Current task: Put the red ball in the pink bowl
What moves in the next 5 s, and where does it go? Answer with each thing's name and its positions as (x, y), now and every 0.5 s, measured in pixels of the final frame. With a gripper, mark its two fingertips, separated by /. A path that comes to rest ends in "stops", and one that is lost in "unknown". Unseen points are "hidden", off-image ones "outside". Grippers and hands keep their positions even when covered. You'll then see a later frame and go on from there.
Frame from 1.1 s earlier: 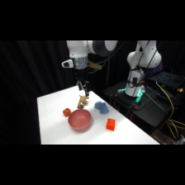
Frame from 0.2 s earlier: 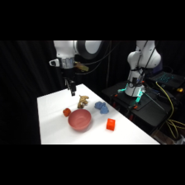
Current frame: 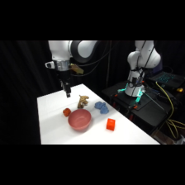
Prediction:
red-orange knobbly ball: (67, 112) (67, 112) (67, 112) (67, 112) (67, 112) (67, 112) (65, 108) (65, 101) (69, 101) (75, 108) (78, 114)
black robot gripper: (64, 91)/(69, 97) (60, 97)/(63, 102) (60, 102)/(63, 107) (64, 106)/(67, 111) (67, 109)/(70, 113) (68, 110)/(70, 112) (67, 105)/(68, 108) (66, 98)/(68, 100) (70, 98)/(73, 100) (77, 104)/(79, 107) (80, 109)/(83, 112)

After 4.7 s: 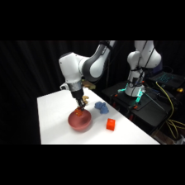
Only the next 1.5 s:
red-orange knobbly ball: (78, 112) (79, 115) (77, 119) (77, 120)
black robot gripper: (80, 108)/(83, 110) (80, 110)/(83, 113) (78, 106)/(84, 112) (77, 95)/(83, 101)

